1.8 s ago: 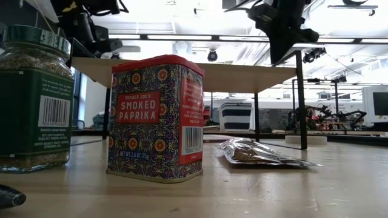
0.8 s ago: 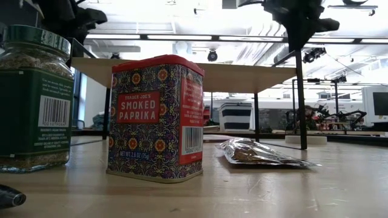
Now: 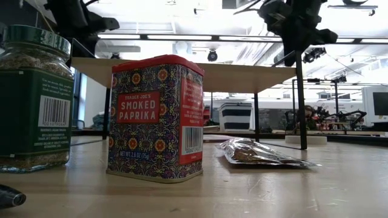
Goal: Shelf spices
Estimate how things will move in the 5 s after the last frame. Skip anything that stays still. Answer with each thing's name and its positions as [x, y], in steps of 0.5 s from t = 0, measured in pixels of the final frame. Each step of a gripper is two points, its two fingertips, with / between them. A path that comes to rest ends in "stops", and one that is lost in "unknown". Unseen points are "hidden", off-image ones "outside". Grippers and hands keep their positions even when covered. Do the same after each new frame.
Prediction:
robot's left gripper: [94, 72]/[94, 72] [105, 74]/[105, 74] [105, 73]/[105, 73] [100, 59]/[100, 59] [113, 13]/[115, 9] outside outside outside outside outside outside
robot's right gripper: [287, 67]/[287, 67] [290, 63]/[290, 63] [290, 64]/[290, 64] [302, 65]/[302, 65] [293, 31]/[293, 31] [268, 18]/[268, 18] [261, 28]/[261, 28] [263, 30]/[263, 30] [267, 31]/[267, 31] stops

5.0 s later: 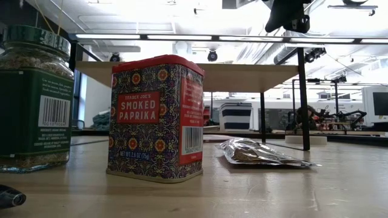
robot's left gripper: outside outside outside outside outside outside [1, 48]/outside outside outside [4, 63]/outside outside

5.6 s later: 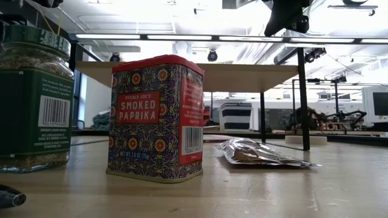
gold cylindrical spice can: hidden [10, 24] [46, 28] [81, 32] [116, 36] [113, 44] [117, 45] stops
robot's left gripper: outside outside outside [134, 34]/[142, 24] [115, 38]/[126, 29] [111, 45]/[122, 37] [112, 46]/[123, 39] [119, 46]/[129, 38] [117, 47]/[127, 39] [114, 47]/[125, 37] [107, 42]/[119, 23]

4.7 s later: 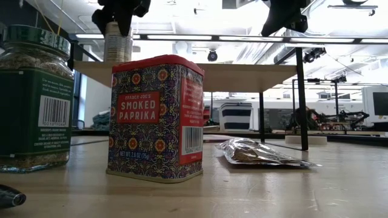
green-lidded herb jar: [33, 99] [33, 99] [33, 99] [33, 99] [33, 99] [33, 99] [33, 99] [33, 99] [33, 99] [33, 99] [45, 83]
robot's left gripper: [112, 47]/[125, 37] [105, 37]/[113, 17] [99, 19]/[109, 1] outside outside outside outside [52, 30]/outside [59, 69]/outside [74, 90]/outside [73, 103]/outside

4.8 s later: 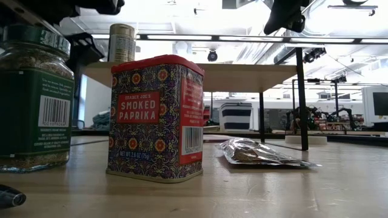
green-lidded herb jar: [33, 99] [63, 58] [94, 17] [127, 8] [144, 25] [147, 44] stops
robot's left gripper: [66, 105]/outside [72, 103]/outside [66, 58]/[35, 34] outside [151, 38]/[150, 29] [151, 50]/[147, 45] [150, 50]/[147, 44] [150, 49]/[146, 42] [153, 44]/[146, 33] [164, 9]/outside outside
robot's right gripper: [265, 34]/[265, 34] [265, 34]/[265, 34] [265, 34]/[265, 34] [265, 35]/[265, 35] [260, 32]/[260, 32] [259, 33]/[259, 33] [259, 33]/[259, 33] [259, 33]/[259, 33] [259, 33]/[259, 33] [259, 33]/[259, 33] [284, 16]/[284, 16]

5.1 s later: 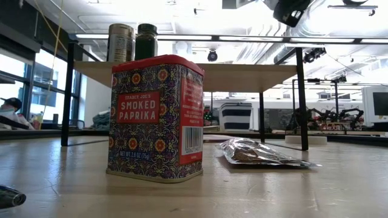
robot's left gripper: outside outside [157, 16]/outside [194, 59]/[152, 31] [186, 79]/[141, 50] [189, 84]/[163, 58] outside [190, 22]/outside [174, 60]/[139, 38] [183, 63]/[144, 37] [179, 74]/[132, 44]
robot's right gripper: [280, 14]/[280, 14] outside outside outside outside outside outside outside outside outside outside

